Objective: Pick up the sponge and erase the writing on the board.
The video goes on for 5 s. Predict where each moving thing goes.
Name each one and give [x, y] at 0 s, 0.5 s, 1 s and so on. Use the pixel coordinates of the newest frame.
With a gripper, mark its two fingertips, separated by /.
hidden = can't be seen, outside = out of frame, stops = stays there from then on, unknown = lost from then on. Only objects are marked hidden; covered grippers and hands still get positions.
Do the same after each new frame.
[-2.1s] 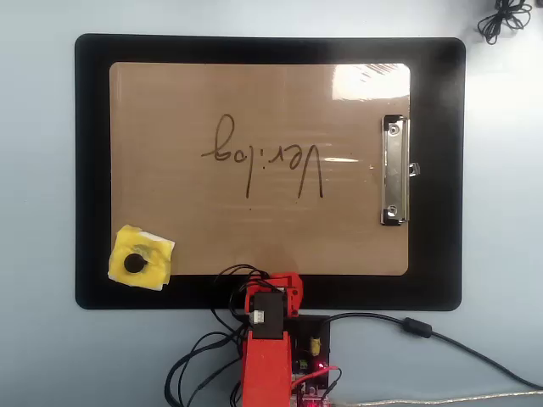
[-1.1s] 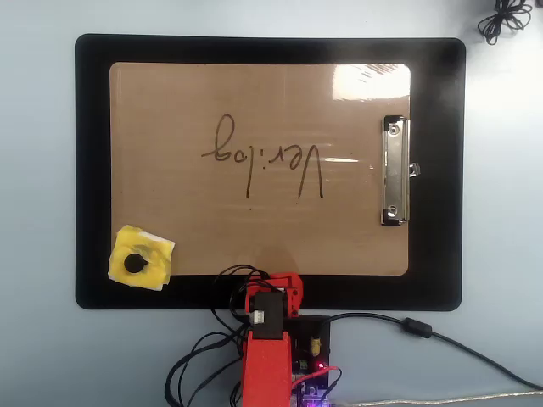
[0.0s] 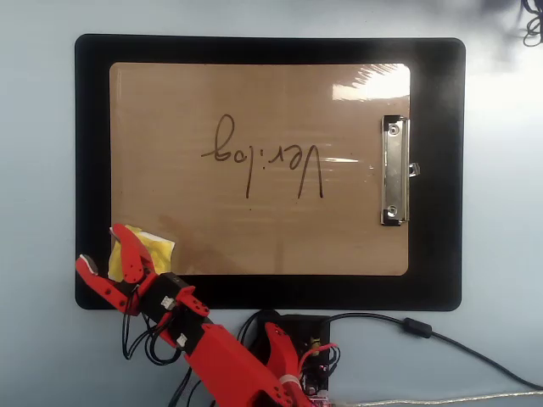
yellow sponge with black knob: [141, 258] [141, 258] [141, 258] [140, 258] [162, 249] [216, 226] [270, 203] [299, 169] [310, 159] [316, 164] [321, 149]
red robot gripper: [81, 256]/[114, 227] [110, 268]/[140, 238] [115, 268]/[137, 237] [120, 266]/[136, 239] [146, 253]/[157, 235] [203, 223]/[217, 214] [260, 192]/[277, 192] [293, 155]/[310, 159] [308, 141]/[323, 146] [317, 142]/[329, 147] [323, 128]/[335, 132]

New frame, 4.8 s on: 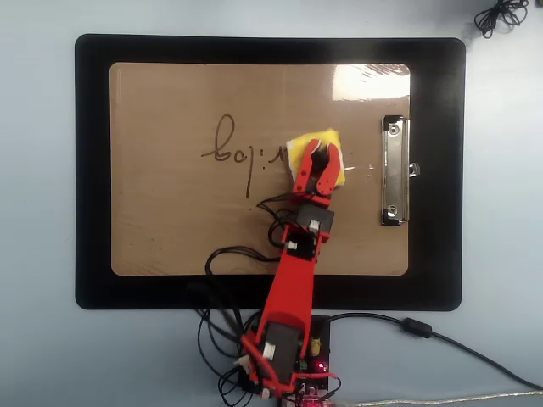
yellow sponge with black knob: [316, 161] [329, 131] [311, 110] [293, 120] [317, 185] [309, 196] [301, 207] [288, 163] [280, 143] [273, 142] [267, 152]
red robot gripper: [316, 140]/[329, 144] [333, 109]/[344, 114] [311, 88]/[324, 92] [293, 98]/[305, 100] [318, 163]/[331, 167] [310, 175]/[322, 179] [301, 188]/[313, 191] [285, 141]/[298, 142] [276, 124]/[289, 125] [268, 123]/[281, 124] [262, 134]/[275, 134]

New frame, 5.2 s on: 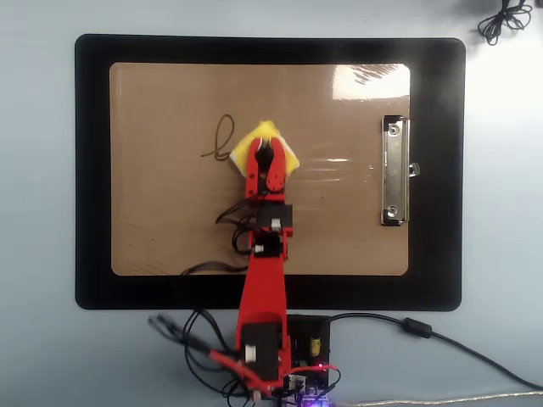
yellow sponge with black knob: [265, 156] [271, 160] [272, 189] [261, 173] [249, 157] [248, 217] [239, 199] [231, 166] [213, 148] [188, 143] [208, 136]
red robot gripper: [259, 138]/[272, 138] [267, 142]/[280, 142] [268, 170]/[281, 171] [255, 156]/[268, 156] [242, 141]/[255, 140] [238, 199]/[251, 197] [228, 181]/[241, 179] [221, 149]/[233, 146] [200, 132]/[214, 128] [172, 127]/[186, 122] [195, 120]/[208, 117]

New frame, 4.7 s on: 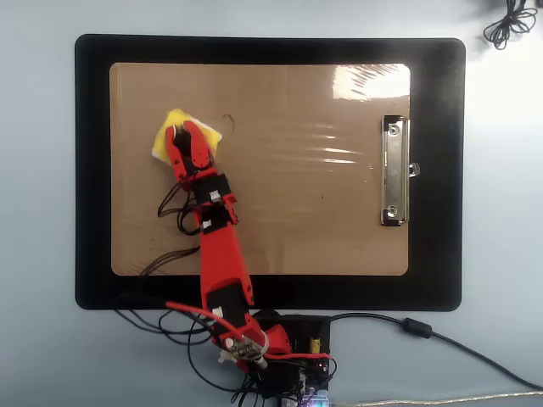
yellow sponge with black knob: [187, 142] [222, 132] [237, 121] [229, 110] [237, 119] [253, 156] [268, 192] [252, 218] [189, 225] [139, 232] [147, 250]
red robot gripper: [171, 126]/[185, 122] [210, 116]/[223, 114] [227, 105]/[240, 103] [218, 93]/[231, 90] [227, 100]/[240, 98] [245, 136]/[258, 135] [262, 172]/[276, 173] [245, 199]/[258, 198] [174, 210]/[187, 204] [118, 222]/[130, 213] [123, 242]/[134, 232]

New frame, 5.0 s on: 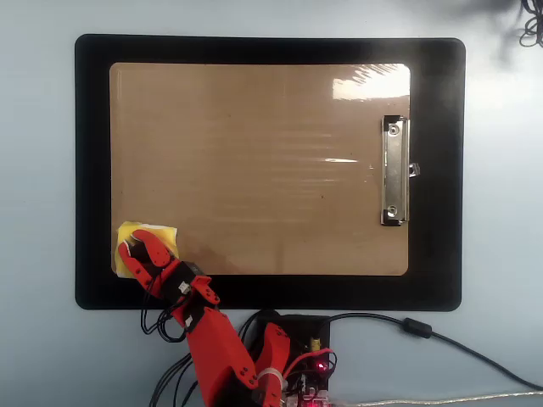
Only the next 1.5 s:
red robot gripper: [123, 242]/[134, 232] [125, 226]/[153, 209] [210, 234]/[244, 226] [263, 275]/[282, 274]

